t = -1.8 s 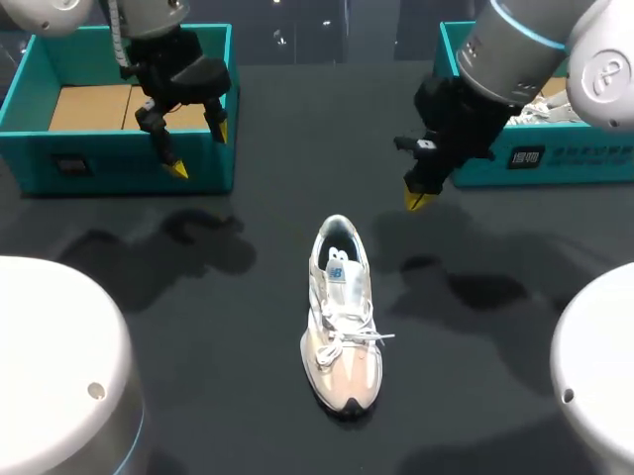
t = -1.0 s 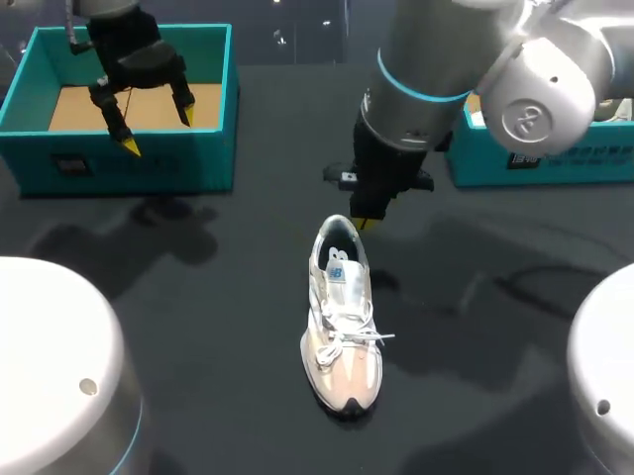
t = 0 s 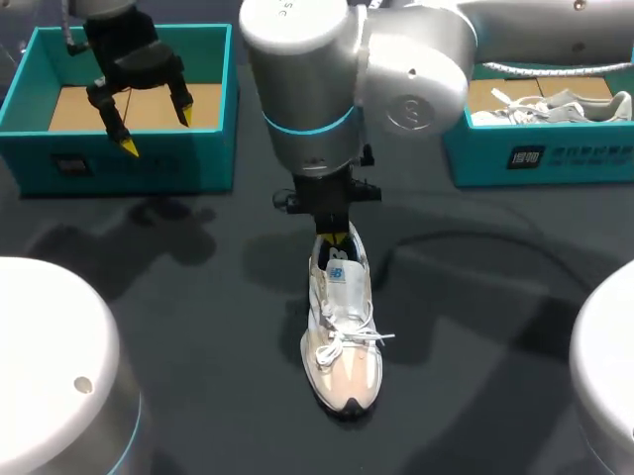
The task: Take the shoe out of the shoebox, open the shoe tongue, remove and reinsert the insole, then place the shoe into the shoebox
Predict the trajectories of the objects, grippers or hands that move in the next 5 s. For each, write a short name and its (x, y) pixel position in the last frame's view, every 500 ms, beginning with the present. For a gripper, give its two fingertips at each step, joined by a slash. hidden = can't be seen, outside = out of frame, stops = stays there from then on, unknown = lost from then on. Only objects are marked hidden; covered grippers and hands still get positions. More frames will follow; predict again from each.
robot's right gripper: (333, 240)/(333, 240) (338, 255)/(339, 255) (340, 262)/(340, 262) (350, 268)/(350, 268) (339, 275)/(339, 275) (343, 269)/(343, 269) (341, 280)/(341, 280) (338, 265)/(338, 265) (323, 271)/(347, 267) (311, 276)/(358, 270) (313, 276)/(363, 272)

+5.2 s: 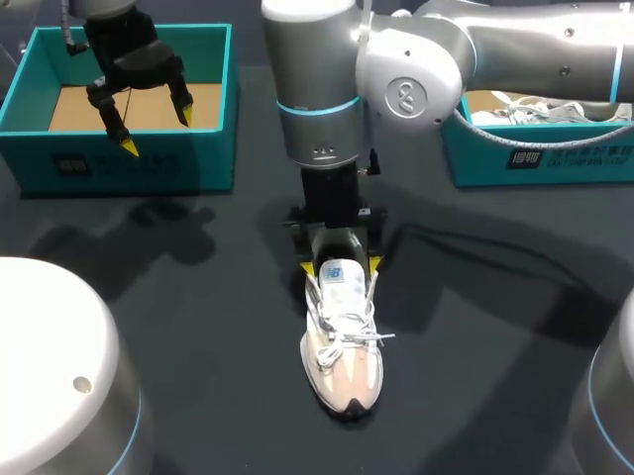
robot's right gripper: (315, 276)/(365, 272) (314, 281)/(366, 275) (314, 285)/(363, 280) (307, 287)/(363, 280) (313, 302)/(367, 295) (324, 330)/(353, 327) (330, 300)/(350, 296) (332, 283)/(346, 280) (333, 273)/(345, 269) (332, 275)/(343, 272) (324, 249)/(348, 229)

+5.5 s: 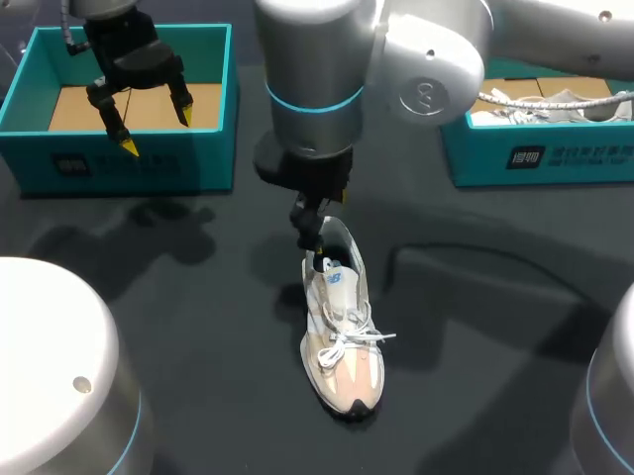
white and peach sneaker: (341, 318) (341, 318) (341, 318) (341, 318) (341, 318) (325, 322) (343, 305) (382, 263) (405, 238) (467, 165) (543, 104)
robot's right gripper: (314, 252)/(334, 206) (320, 244)/(322, 196) (323, 248)/(321, 203) (326, 255)/(323, 215) (327, 255)/(324, 226) (326, 250)/(325, 241) (343, 228)/(342, 219) (381, 174)/(380, 164) (390, 165)/(388, 155) (452, 80)/(449, 71) (534, 28)/(530, 20)

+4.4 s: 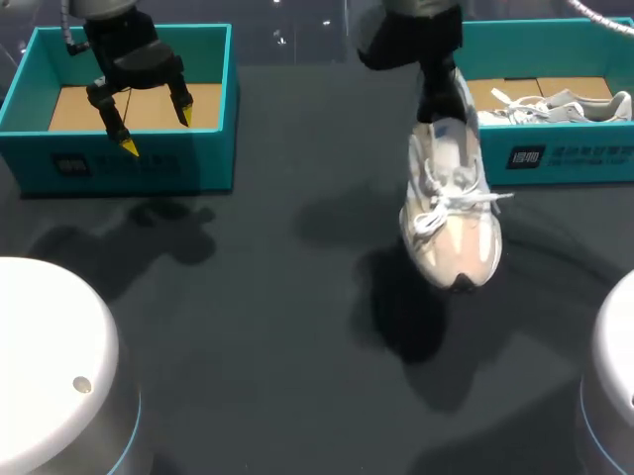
white and peach sneaker: (450, 179) (536, 108) (572, 87) (607, 63) (625, 42) (626, 40) (623, 45) (608, 43) (588, 36) (572, 36) (564, 33)
robot's right gripper: (437, 98)/(435, 88) (514, 38)/(511, 30) (573, 8)/(569, 0) outside outside outside outside outside outside outside outside

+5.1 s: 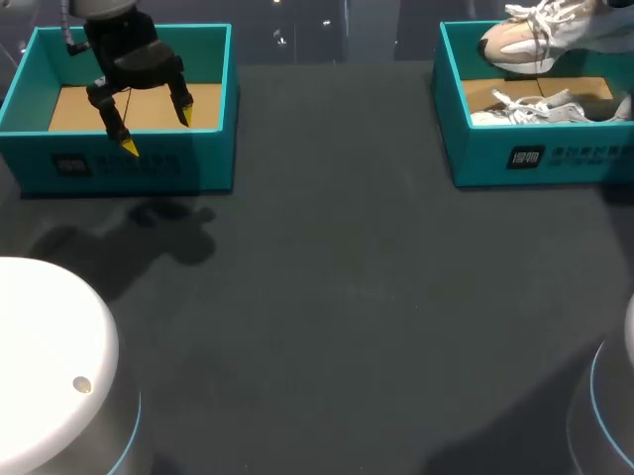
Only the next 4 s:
white and peach sneaker: (563, 32) (560, 39) (553, 52) (544, 62) (539, 67) (536, 73) (533, 77) stops
robot's right gripper: outside outside (628, 40)/outside (615, 51)/(624, 48) (606, 60)/(614, 57) (598, 70)/(606, 67) (593, 77)/(603, 74) (586, 71)/(610, 65) (577, 50)/(622, 39)

